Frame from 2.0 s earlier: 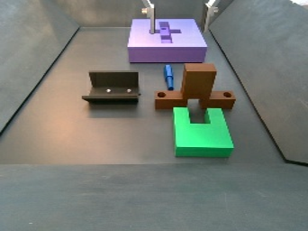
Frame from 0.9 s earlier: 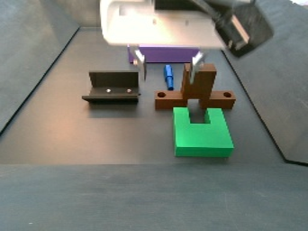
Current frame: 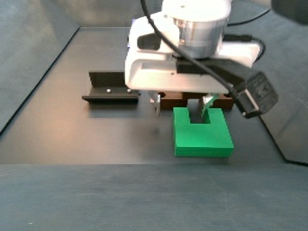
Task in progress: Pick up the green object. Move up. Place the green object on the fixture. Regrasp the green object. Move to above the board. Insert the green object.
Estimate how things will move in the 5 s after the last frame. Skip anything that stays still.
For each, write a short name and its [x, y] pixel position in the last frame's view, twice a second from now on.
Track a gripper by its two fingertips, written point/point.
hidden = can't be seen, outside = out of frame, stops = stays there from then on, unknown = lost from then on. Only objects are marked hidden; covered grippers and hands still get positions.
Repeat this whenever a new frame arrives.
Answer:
green U-shaped block: [202, 133] [202, 133] [202, 133] [202, 133] [200, 134] [200, 134] [198, 133] [194, 117] [181, 100] [170, 84] [158, 69]
gripper: [158, 112]/[197, 114] [154, 115]/[193, 117] [155, 115]/[193, 117] [164, 119]/[188, 120] [166, 119]/[183, 119] [167, 118]/[185, 119] [166, 118]/[184, 119] [167, 99]/[186, 101] [153, 82]/[173, 85] [136, 56]/[158, 59] [129, 40]/[151, 43]

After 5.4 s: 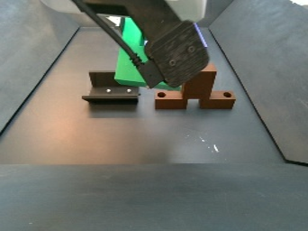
green U-shaped block: [150, 57] [140, 55] [130, 52] [120, 54] [112, 61] [105, 66] [107, 69] [111, 72] [113, 76] stops
gripper: [124, 33]/[145, 35] [116, 36]/[137, 40] [104, 30]/[123, 33] [96, 31]/[113, 34] [89, 40]/[105, 43] [84, 47]/[99, 50] [87, 52]/[103, 55] [87, 51]/[103, 53] [89, 57]/[105, 59] [75, 49]/[111, 55] [69, 48]/[105, 53]

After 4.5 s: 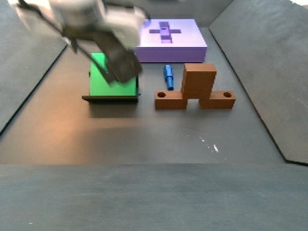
gripper: [75, 49]/[111, 55] [69, 48]/[105, 53] [69, 47]/[105, 51] [67, 40]/[104, 42] [73, 47]/[110, 47] [75, 52]/[111, 53] [78, 58]/[113, 60] [75, 64]/[110, 66] [76, 68]/[111, 69] [86, 69]/[102, 69] [89, 69]/[105, 69]

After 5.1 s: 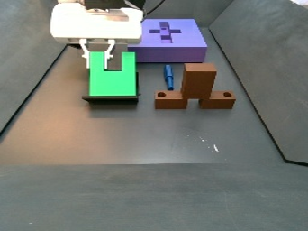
green U-shaped block: [113, 75] [107, 58] [102, 41] hidden hidden hidden hidden hidden hidden [168, 10] [168, 13]
gripper: [89, 69]/[105, 69] [86, 68]/[102, 68] [74, 30]/[93, 32] outside outside outside outside outside outside outside [149, 8]/[161, 9]

